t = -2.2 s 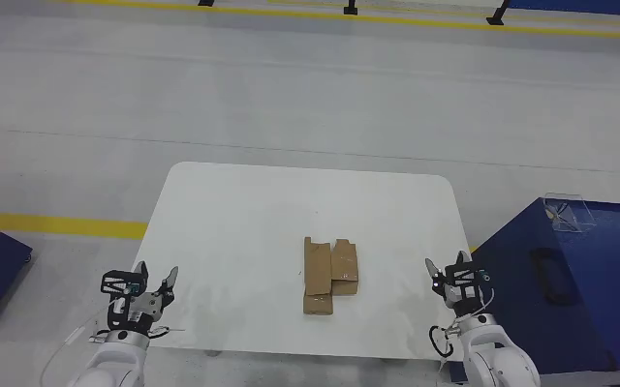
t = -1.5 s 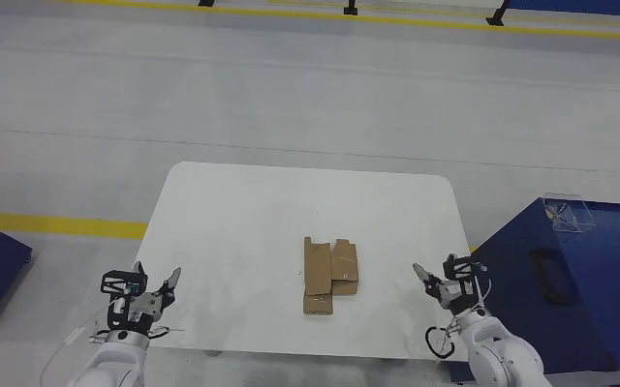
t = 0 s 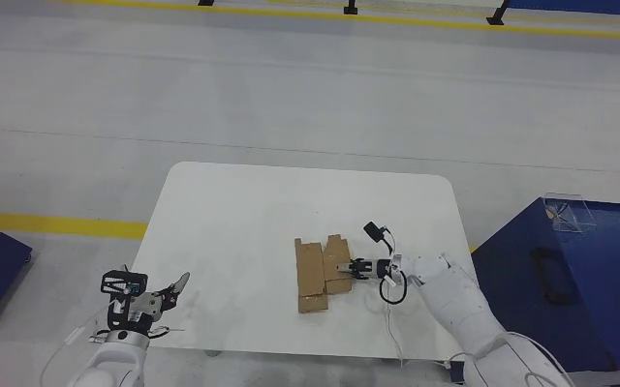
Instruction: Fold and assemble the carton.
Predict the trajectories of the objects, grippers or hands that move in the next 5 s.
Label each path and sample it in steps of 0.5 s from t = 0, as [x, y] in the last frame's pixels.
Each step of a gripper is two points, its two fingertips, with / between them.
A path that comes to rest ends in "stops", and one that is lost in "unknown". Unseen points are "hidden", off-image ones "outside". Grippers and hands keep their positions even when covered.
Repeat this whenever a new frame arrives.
brown cardboard carton: [322, 272] [313, 261] [332, 254] [380, 260] [430, 251] [417, 210] [419, 243] [364, 232] [430, 196] [435, 203] [378, 247]
robot's right gripper: [336, 268]/[338, 269] [312, 246]/[312, 246] [383, 270]/[383, 269] [386, 259]/[386, 259] [436, 254]/[436, 255] [395, 233]/[395, 234] [452, 245]/[451, 245] [386, 260]/[386, 259] [430, 233]/[430, 232] [491, 213]/[492, 212] [394, 281]/[395, 281]

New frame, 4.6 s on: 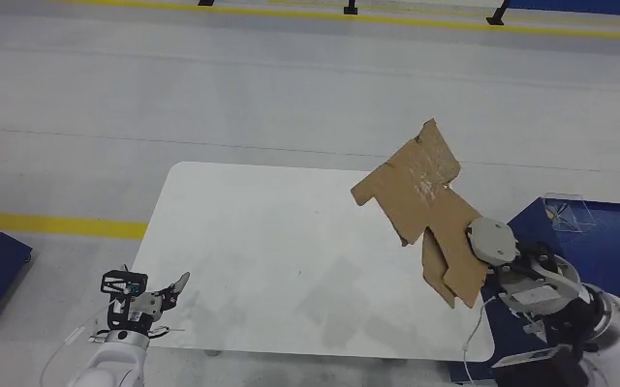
brown cardboard carton: [432, 207] [364, 256] [404, 243] [369, 250] [346, 260] [363, 245] [364, 234] [348, 253] [343, 269] [328, 284] [302, 314]
robot's left gripper: [127, 267]/[191, 275] [127, 267]/[191, 275] [127, 267]/[191, 275] [127, 267]/[191, 275] [127, 267]/[191, 275] [127, 267]/[191, 275] [127, 267]/[191, 275] [127, 267]/[191, 275] [127, 267]/[191, 275] [161, 273]/[208, 274] [255, 319]/[255, 307]
robot's right gripper: [462, 231]/[464, 231] [395, 282]/[396, 282] [495, 284]/[496, 283] [367, 279]/[367, 278] [363, 283]/[362, 282] [416, 255]/[415, 256] [336, 266]/[335, 267] [395, 253]/[394, 253] [365, 281]/[364, 281] [352, 289]/[351, 289] [327, 320]/[326, 320]

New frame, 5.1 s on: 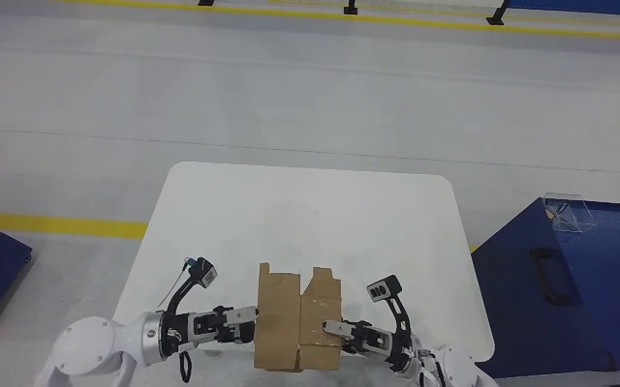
brown cardboard carton: [297, 320] [294, 319] [287, 283] [304, 269] [324, 267] [322, 261] [315, 289] [308, 317] [302, 339] [303, 335] [305, 332]
robot's left gripper: [257, 324]/[256, 311] [271, 320]/[270, 314] [269, 312]/[269, 312] [269, 257]/[269, 256] [297, 271]/[296, 271] [277, 256]/[246, 246] [235, 235]/[169, 221] [293, 289]/[256, 266] [294, 300]/[262, 278] [266, 281]/[248, 290] [243, 295]/[281, 322]
robot's right gripper: [322, 324]/[322, 324] [318, 322]/[318, 322] [339, 310]/[316, 319] [367, 341]/[348, 283] [337, 329]/[327, 290] [332, 292]/[332, 291] [329, 321]/[330, 320] [325, 361]/[325, 360] [323, 369]/[323, 368] [337, 340]/[337, 340] [335, 343]/[335, 343]

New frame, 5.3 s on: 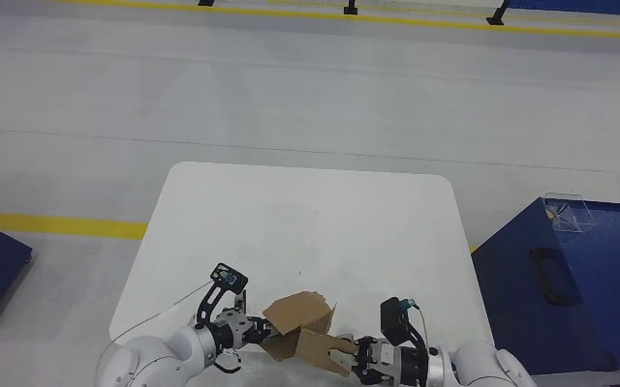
brown cardboard carton: [305, 330] [300, 334] [298, 332] [301, 310] [303, 287] [302, 287] [300, 285] [300, 286] [309, 298] [314, 306] [313, 301]
robot's left gripper: [249, 298]/[292, 325] [286, 316]/[292, 319] [304, 314]/[304, 314] [314, 316]/[314, 315] [318, 308]/[318, 308] [321, 311]/[321, 310] [317, 306]/[317, 306] [317, 302]/[317, 302] [321, 311]/[321, 311] [328, 331]/[328, 331] [325, 317]/[325, 316]
robot's right gripper: [327, 353]/[327, 352] [325, 353]/[325, 352] [340, 348]/[345, 307] [383, 285]/[391, 259] [373, 277]/[388, 263] [330, 309]/[359, 287] [340, 297]/[365, 276] [328, 309]/[353, 283] [345, 284]/[373, 267] [330, 282]/[360, 266] [352, 282]/[372, 263]

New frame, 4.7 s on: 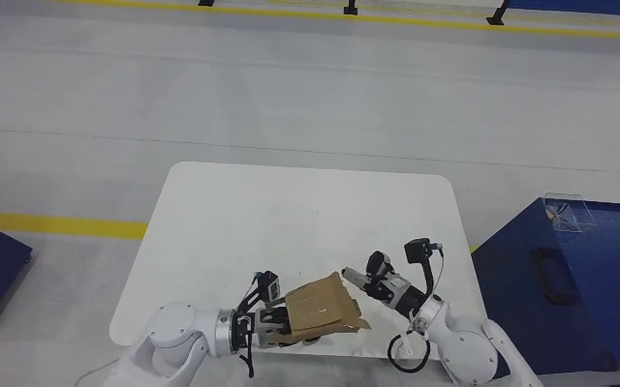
brown cardboard carton: [316, 309] [311, 296] [312, 297] [311, 295] [311, 293] [307, 286] [294, 264] [299, 272] stops
robot's left gripper: [325, 322]/[325, 322] [326, 317]/[326, 316] [326, 317]/[326, 316] [327, 314]/[327, 314] [327, 312]/[327, 311] [325, 303]/[325, 303] [316, 279]/[315, 278] [325, 289]/[325, 289] stops
robot's right gripper: [342, 272]/[369, 259] [345, 283]/[369, 264] [333, 287]/[358, 270] [331, 285]/[356, 270] [332, 285]/[355, 270] [334, 277]/[357, 264] [353, 271]/[374, 260] [331, 275]/[357, 262] [344, 256]/[375, 245] [328, 251]/[378, 233] [313, 266]/[364, 242]

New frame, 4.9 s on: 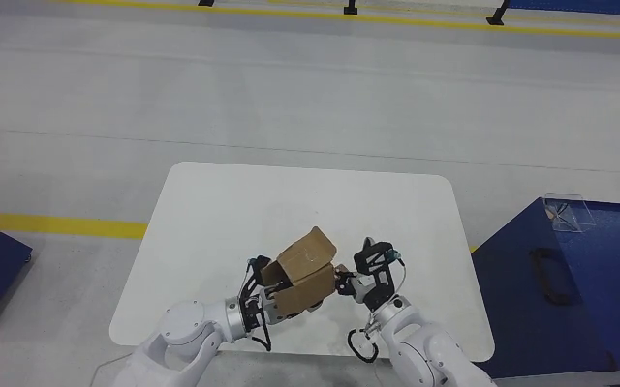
brown cardboard carton: [301, 274] [301, 276] [301, 279] [303, 284] [307, 286] [308, 286] [305, 287] [305, 289] [305, 287] [303, 288] [300, 289]
robot's left gripper: [324, 287]/[324, 287] [321, 291]/[321, 291] [323, 295]/[323, 294] [328, 303]/[328, 303] [330, 305]/[330, 304] [331, 304]/[331, 303] [330, 305]/[330, 305] [330, 307]/[330, 306] [330, 305]/[330, 304] [347, 286]/[347, 285] [332, 292]/[332, 291]
robot's right gripper: [316, 266]/[366, 242] [340, 251]/[388, 236] [333, 281]/[364, 270] [336, 279]/[365, 266] [332, 279]/[364, 262] [333, 274]/[363, 260] [332, 281]/[361, 271] [329, 284]/[356, 273] [413, 230]/[428, 232] stops

